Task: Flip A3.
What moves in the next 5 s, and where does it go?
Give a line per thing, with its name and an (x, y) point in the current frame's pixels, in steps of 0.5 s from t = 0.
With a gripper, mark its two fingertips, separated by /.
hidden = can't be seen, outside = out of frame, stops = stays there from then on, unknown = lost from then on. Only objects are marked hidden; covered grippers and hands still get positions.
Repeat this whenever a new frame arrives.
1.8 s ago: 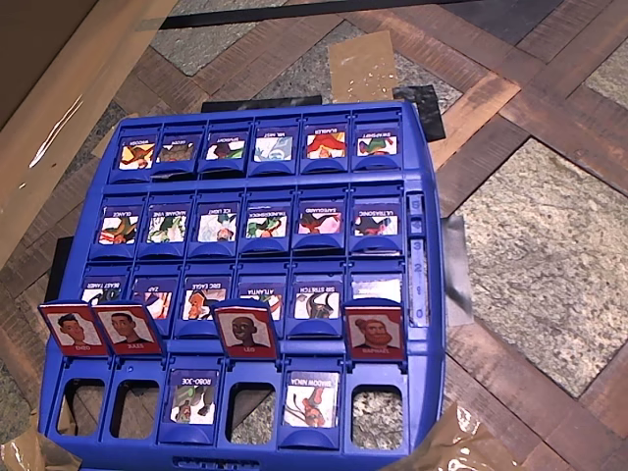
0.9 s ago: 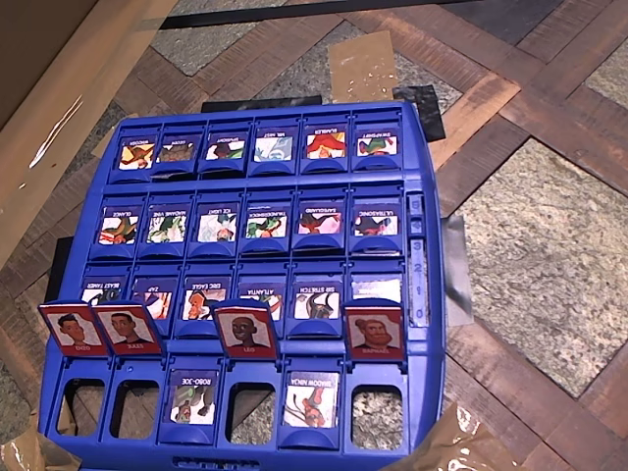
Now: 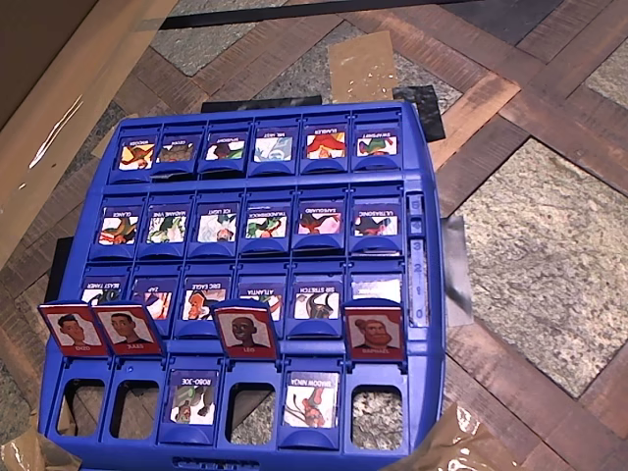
blue flip tile with red Léo portrait card: (246, 332) (246, 332) (246, 332) (246, 332) (246, 332) (246, 332) (246, 332) (246, 332) (246, 332) (245, 338) (247, 379)
red robot gripper: outside outside outside outside outside outside outside (171, 57)/(161, 47) (206, 162)/(197, 151) (235, 282)/(227, 270) (234, 316)/(226, 304)

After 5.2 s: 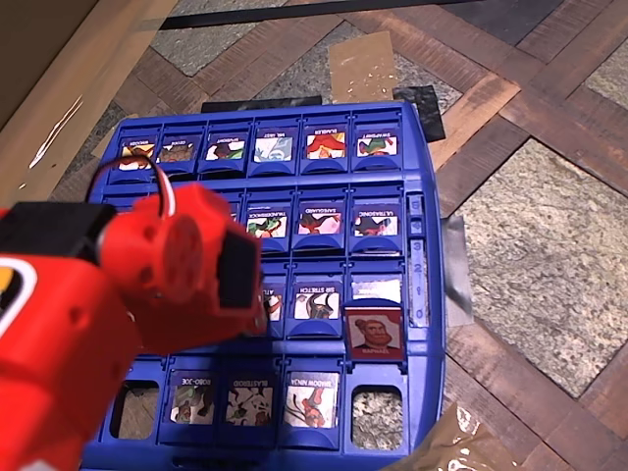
red robot gripper: (232, 316)/(224, 304) (206, 110)/(196, 99) outside outside outside outside outside outside outside outside outside

